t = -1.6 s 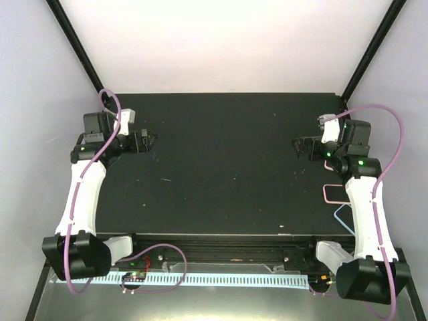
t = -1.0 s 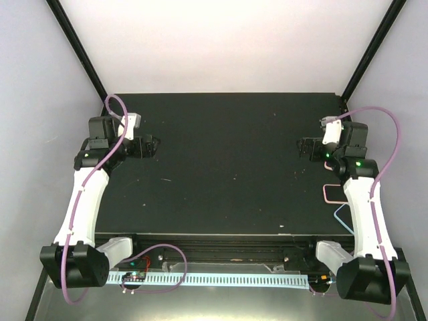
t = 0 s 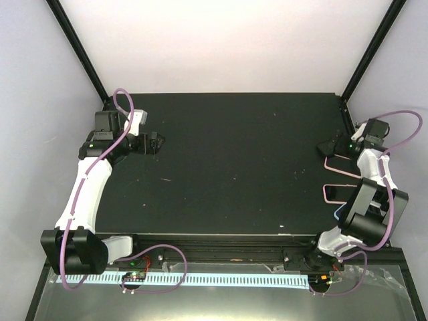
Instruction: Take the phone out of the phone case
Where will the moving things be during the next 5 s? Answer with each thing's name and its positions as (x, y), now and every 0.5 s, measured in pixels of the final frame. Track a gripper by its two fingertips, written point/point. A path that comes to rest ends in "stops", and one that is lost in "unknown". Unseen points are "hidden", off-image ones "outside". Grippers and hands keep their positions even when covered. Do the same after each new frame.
black phone: (336, 145) (336, 145) (336, 145) (335, 144) (334, 143) (330, 141) (325, 135) (318, 124) (293, 110) (267, 106) (255, 100)
black phone case: (336, 145) (336, 145) (336, 145) (335, 144) (334, 143) (330, 141) (325, 135) (318, 124) (293, 110) (267, 106) (255, 100)
left gripper: (165, 139)/(164, 137) (166, 139)/(165, 137) (167, 140)/(166, 138) (168, 140)/(166, 138) (169, 140)/(167, 138) (169, 139)/(167, 137) (168, 138)/(167, 136) (167, 137)/(165, 135) (172, 134)/(167, 129) (190, 130)/(178, 120) (223, 126)/(218, 119)
right gripper: (331, 143)/(334, 151) (332, 143)/(335, 151) (333, 143)/(336, 150) (334, 141)/(336, 148) (334, 139)/(336, 144) (333, 139)/(335, 142) (331, 134)/(333, 138) (325, 125)/(327, 128) (300, 112)/(302, 115) (275, 108)/(278, 111) (263, 102)/(267, 104)

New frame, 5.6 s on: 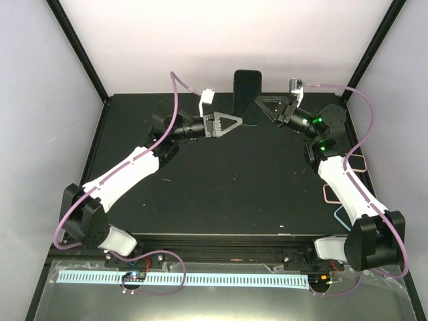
black phone: (247, 98) (248, 101) (235, 120) (231, 146) (231, 158) stops
black phone case: (247, 98) (248, 101) (235, 120) (231, 146) (231, 158) stops
left gripper: (242, 121)/(239, 121) (242, 124)/(238, 124) (224, 142)/(222, 140) (217, 164)/(215, 161) (216, 173)/(214, 170) (217, 174)/(215, 171) (213, 170)/(213, 162) (206, 172)/(207, 159) (205, 176)/(206, 163) (208, 173)/(209, 165) (209, 169)/(210, 165)
right gripper: (255, 100)/(259, 101) (254, 104)/(258, 106) (258, 125)/(265, 110) (256, 144)/(262, 125) (251, 153)/(255, 138) (244, 154)/(247, 147) (241, 148)/(244, 146) stops

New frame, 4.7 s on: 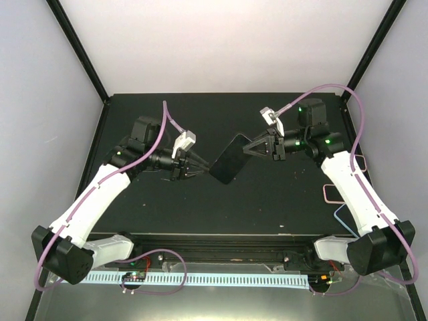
black phone: (231, 159) (232, 158) (233, 158) (232, 161) (229, 166) (226, 167) (221, 158) (211, 145) (204, 144) (202, 144) (201, 145)
black phone case: (231, 159) (232, 157) (232, 157) (231, 160) (229, 165) (226, 167) (220, 158) (211, 145) (204, 144) (201, 144) (200, 145)
left gripper: (209, 171)/(210, 166) (209, 167)/(210, 164) (210, 166)/(211, 164) (213, 168)/(214, 164) (214, 172)/(217, 164) (213, 172)/(217, 164) (208, 165)/(211, 157) (199, 155)/(201, 148) (195, 153)/(195, 147) (193, 153)/(193, 148) (192, 154)/(192, 149)
right gripper: (243, 148)/(246, 146) (243, 148)/(247, 146) (244, 148)/(247, 146) (243, 151)/(246, 148) (240, 156)/(244, 152) (235, 155)/(238, 151) (234, 140)/(239, 134) (235, 131)/(242, 121) (216, 147)/(218, 139) (198, 155)/(200, 147) (190, 155)/(192, 148)

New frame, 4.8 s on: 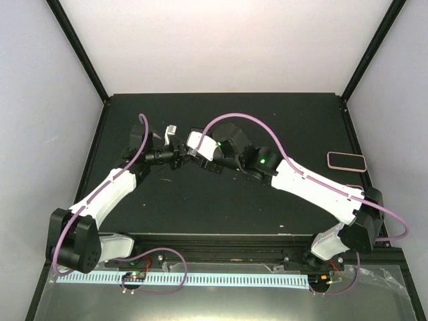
black phone: (202, 144) (199, 146) (199, 147) (199, 147) (199, 147) (202, 148) (205, 147) (205, 146) (210, 136) (218, 125) (241, 122)
right gripper: (191, 155)/(193, 148) (189, 156)/(191, 149) (189, 157)/(191, 150) (188, 157)/(190, 150) (187, 158)/(189, 151) (192, 160)/(194, 154) (195, 161)/(197, 156) (195, 159)/(198, 154) (204, 148)/(207, 143) (217, 135)/(219, 131) (238, 131)/(240, 127)

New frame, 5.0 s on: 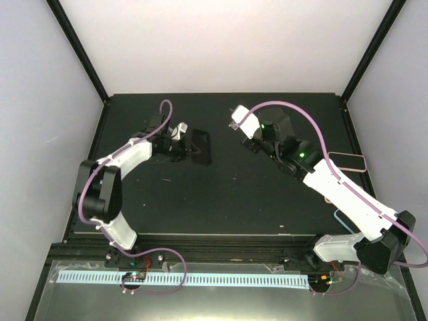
black phone: (242, 122) (244, 124) hidden hidden hidden hidden hidden (236, 88) (218, 89) (206, 95) (203, 101)
black phone case: (201, 147) (208, 150) (209, 151) (207, 156) (205, 159) stops
left gripper: (201, 151)/(199, 150) (207, 153)/(205, 152) (209, 154)/(206, 154) (205, 158)/(203, 157) (201, 161)/(199, 157) (195, 143)/(189, 134) (186, 111)/(179, 112) (180, 84)/(174, 97) (189, 93)/(188, 107) (197, 100)/(197, 107) (199, 103)/(197, 106)
right gripper: (239, 131)/(241, 127) (241, 132)/(243, 128) (241, 136)/(243, 132) (241, 138)/(243, 134) (241, 138)/(243, 134) (240, 136)/(242, 132) (240, 119)/(242, 117) (236, 100)/(240, 102) (218, 106)/(221, 106) (206, 113)/(210, 113) (203, 119)/(207, 119)

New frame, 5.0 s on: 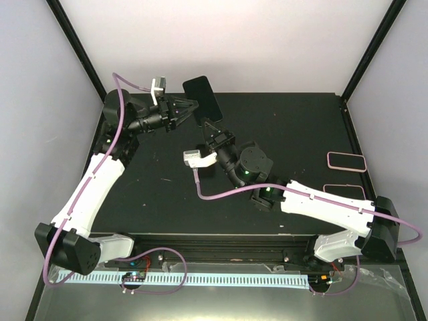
black phone: (203, 101) (202, 104) (203, 108) (206, 115) (212, 122) (215, 125) (217, 128) (220, 131) (228, 142) (228, 153) (226, 157)
left gripper: (199, 104)/(197, 106) (199, 106)/(197, 109) (199, 111)/(196, 112) (202, 119)/(199, 120) (208, 127)/(205, 128) (211, 129)/(208, 130) (213, 132)/(210, 133) (216, 134)/(213, 135) (204, 133)/(194, 127) (193, 128)/(186, 127) (191, 127)/(185, 126)
right gripper: (203, 120)/(207, 120) (212, 117)/(218, 117) (227, 117)/(233, 115) (232, 127)/(239, 119) (232, 136)/(238, 127) (230, 134)/(235, 128) (229, 132)/(233, 130) (228, 130)/(231, 131) (234, 140)/(236, 141) (235, 148)/(237, 151) (231, 151)/(234, 154)

